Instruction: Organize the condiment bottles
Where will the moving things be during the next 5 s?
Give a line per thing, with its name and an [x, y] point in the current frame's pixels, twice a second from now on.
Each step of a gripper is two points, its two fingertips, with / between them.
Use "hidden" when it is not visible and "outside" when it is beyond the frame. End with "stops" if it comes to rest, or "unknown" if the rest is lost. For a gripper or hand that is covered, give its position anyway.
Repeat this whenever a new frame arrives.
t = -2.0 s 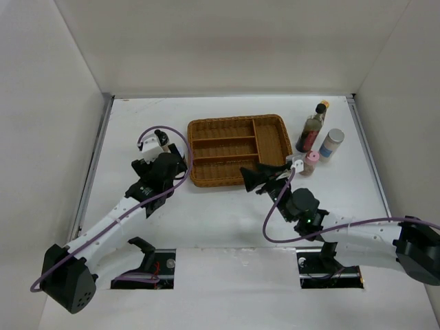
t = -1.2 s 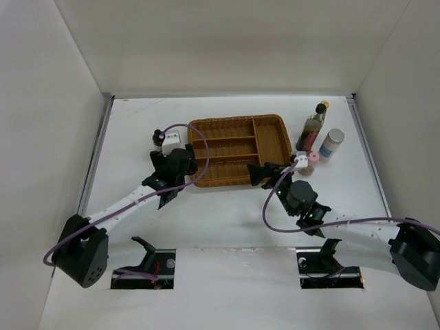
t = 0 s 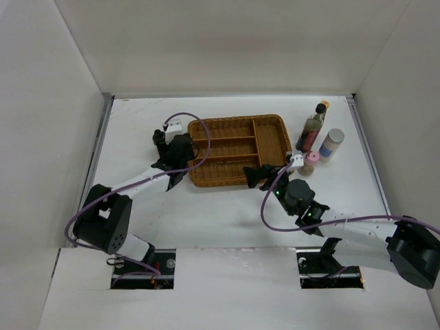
robot's left gripper: [169, 151]/[184, 148] [184, 114]/[200, 111] [197, 122]/[211, 121] [194, 118]/[214, 116] [152, 131]/[174, 124] [148, 143]/[168, 136] [153, 139]/[166, 135] [169, 105]/[185, 101] [213, 107]/[227, 106] [217, 118]/[231, 117] [213, 124]/[236, 124]
robot's right gripper: [244, 167]/[261, 165] [246, 165]/[262, 164] [248, 163]/[264, 162] [249, 162]/[266, 161] [247, 164]/[264, 164] [244, 169]/[255, 168] [235, 174]/[250, 169] [241, 167]/[256, 164] [252, 160]/[268, 160] stops

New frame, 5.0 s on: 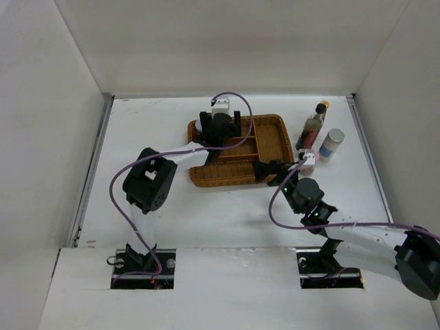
pink-capped shaker: [309, 163] [309, 163] hidden [309, 163] hidden [251, 124] [240, 126] stops
robot's left gripper: [213, 124]/[236, 124] [211, 101]/[237, 101] [157, 161]/[179, 152] [160, 166]/[180, 157] stops
robot's right gripper: [253, 160]/[270, 160] [269, 157]/[273, 158] [289, 147]/[308, 156] [306, 147]/[325, 158] [305, 148]/[317, 154] [252, 113]/[265, 115] [237, 116]/[249, 117] [238, 120]/[251, 121] [243, 121]/[261, 123] [313, 94]/[334, 104] [310, 107]/[329, 114]

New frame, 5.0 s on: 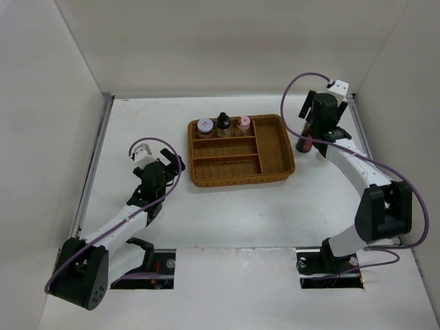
tall dark sauce bottle with red label: [310, 130] [310, 130] [295, 122] [222, 137] [207, 152] [201, 158] stops
yellow-capped chili sauce bottle: hidden hidden [316, 120] [316, 120] [316, 120] [316, 120] [316, 120] [316, 120] [316, 120] [313, 119] [302, 113]
robot's right gripper: [310, 107]/[329, 114] [314, 111]/[323, 113] [297, 97]/[307, 98] [216, 114]/[226, 112] [197, 129]/[206, 126] [194, 143]/[203, 141] [187, 146]/[208, 140] [248, 97]/[271, 98] [317, 101]/[339, 110] [318, 105]/[329, 109] [313, 102]/[322, 106]

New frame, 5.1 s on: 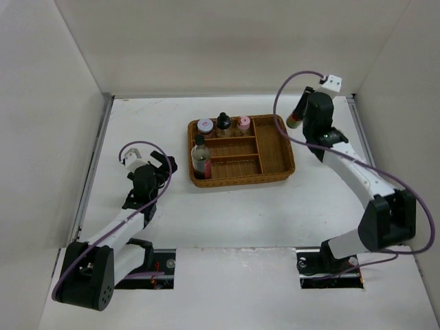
yellow-capped chili sauce bottle: [300, 112] [241, 147] [228, 160] [224, 162] stops
silver-lidded jar with blue label: hidden [330, 145] [330, 145] [330, 145] [330, 145] hidden [328, 144] [287, 145] [254, 153] [250, 161] [250, 160]
robot's right gripper: [302, 100]/[311, 103] [238, 127]/[248, 126] [222, 147]/[231, 145] [214, 146]/[230, 143] [260, 124]/[283, 126] [329, 123]/[350, 134] [328, 129]/[345, 139] [292, 121]/[308, 126] [244, 142]/[260, 141] [240, 151]/[259, 149] [282, 132]/[304, 139]

